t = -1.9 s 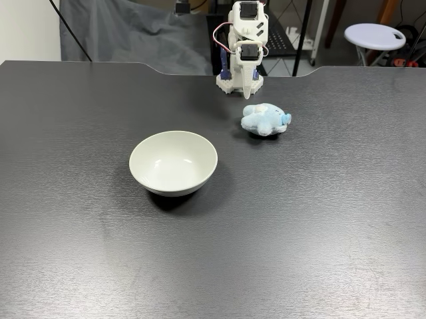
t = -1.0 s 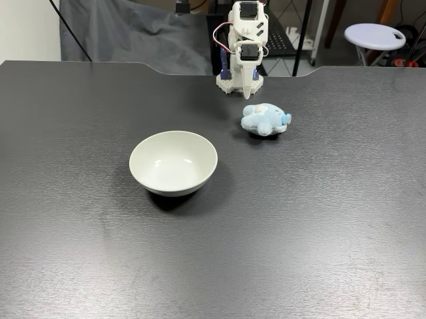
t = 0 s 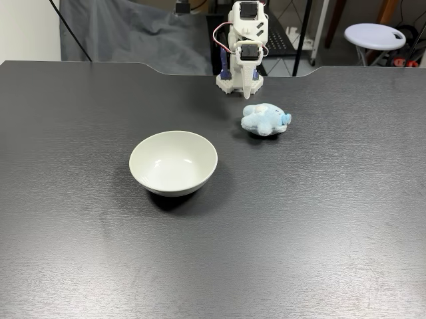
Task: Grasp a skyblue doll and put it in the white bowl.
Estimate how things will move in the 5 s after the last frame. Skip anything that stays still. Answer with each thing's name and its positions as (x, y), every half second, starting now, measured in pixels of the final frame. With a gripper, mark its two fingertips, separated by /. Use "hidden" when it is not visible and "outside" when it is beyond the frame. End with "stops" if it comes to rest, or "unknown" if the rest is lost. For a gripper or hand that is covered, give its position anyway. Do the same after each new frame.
gripper: (246, 99)/(246, 99) (246, 99)/(246, 99) (247, 95)/(247, 95) outside (284, 20)/(285, 19) (291, 51)/(293, 51) (288, 79)/(291, 80) (263, 95)/(265, 96) (257, 96)/(264, 100) (257, 94)/(296, 111) (256, 96)/(295, 114)

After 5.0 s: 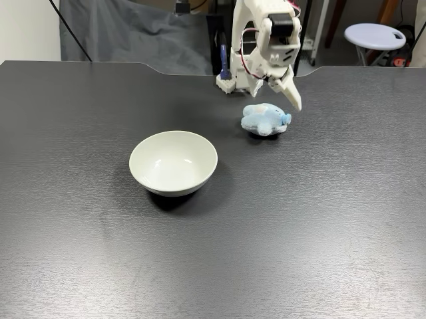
sky-blue plush doll: (266, 120) (266, 120) (267, 121) (268, 122) (268, 122) (269, 121) (267, 121) (256, 120) (236, 112) (216, 104) (186, 107)
gripper: (256, 96)/(295, 114) (255, 98)/(293, 117) (256, 107)/(293, 126) (256, 111)/(294, 130) (256, 111)/(294, 130) (255, 117)/(293, 135) (254, 118)/(291, 136) (254, 126)/(267, 132) (259, 85)/(274, 84) (209, 88)/(213, 86) (183, 127)/(183, 128)

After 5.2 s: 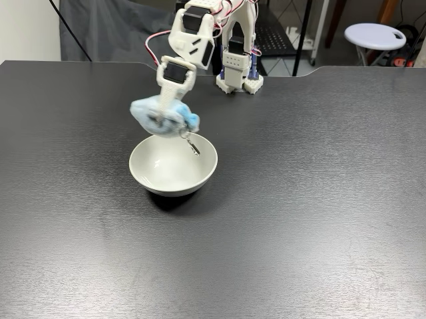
sky-blue plush doll: (164, 116) (164, 125) (163, 124) (165, 141) (166, 160) (167, 167) stops
gripper: (164, 129)/(160, 129) (163, 137)/(158, 137) (163, 136)/(154, 137) (167, 134)/(154, 135) (168, 63)/(162, 21) outside (250, 14)/(250, 14) (244, 75)/(244, 75) (234, 97)/(234, 97) (238, 99)/(238, 99) (239, 99)/(239, 99)

